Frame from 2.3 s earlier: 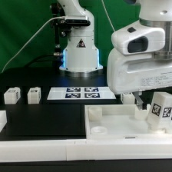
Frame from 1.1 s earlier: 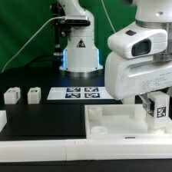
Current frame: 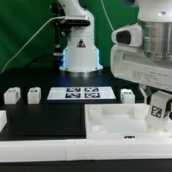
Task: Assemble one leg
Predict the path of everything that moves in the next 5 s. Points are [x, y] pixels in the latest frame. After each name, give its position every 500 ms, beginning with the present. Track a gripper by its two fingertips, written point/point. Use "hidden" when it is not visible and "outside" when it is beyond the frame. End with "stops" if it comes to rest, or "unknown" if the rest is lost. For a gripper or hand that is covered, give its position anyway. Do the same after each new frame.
gripper: [153, 105]/[168, 110] [155, 105]/[168, 111] [145, 104]/outside [143, 108]/outside [144, 113]/outside [149, 112]/[166, 105] [152, 111]/[164, 106] [151, 109]/[167, 108] [152, 107]/[167, 111] [156, 106]/[167, 112] [151, 104]/outside

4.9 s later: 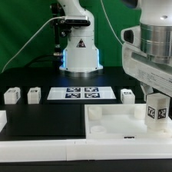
gripper: [152, 104]/outside [144, 107]/outside [144, 111]/outside [144, 114]/[170, 106] [151, 111]/[165, 108] [151, 110]/[167, 109] [152, 108]/[167, 111] [156, 107]/[167, 114] [156, 106]/[168, 116] [147, 105]/outside [144, 109]/outside

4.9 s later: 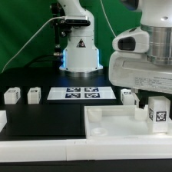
white square tabletop: [128, 126] [128, 126] [128, 126] [128, 126] [128, 124] [128, 122] [127, 119] [127, 122] [128, 126] stops
gripper: [145, 108]/outside [143, 113]/outside [148, 113]/[170, 110] [152, 113]/[167, 111] [153, 111]/[169, 113] [157, 109]/[170, 114] [163, 108]/[170, 115] [161, 105]/outside [158, 104]/outside [147, 108]/outside [141, 111]/outside

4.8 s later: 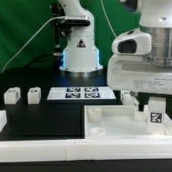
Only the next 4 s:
white table leg with tags: [156, 117] [156, 117] [157, 117] [157, 116] [159, 116] [160, 116] [161, 115] [159, 115] [158, 117]
white square tabletop: [128, 126] [128, 126] [128, 126] [128, 126] [129, 124] [128, 120] [128, 117] [127, 120] [128, 127]
gripper: [145, 110]/outside [140, 112]/outside [149, 112]/[165, 114] [150, 112]/[166, 114] [154, 110]/[166, 116] [159, 109]/[163, 116] [161, 108]/[162, 115] [161, 107]/[163, 116] [160, 104]/[164, 120]

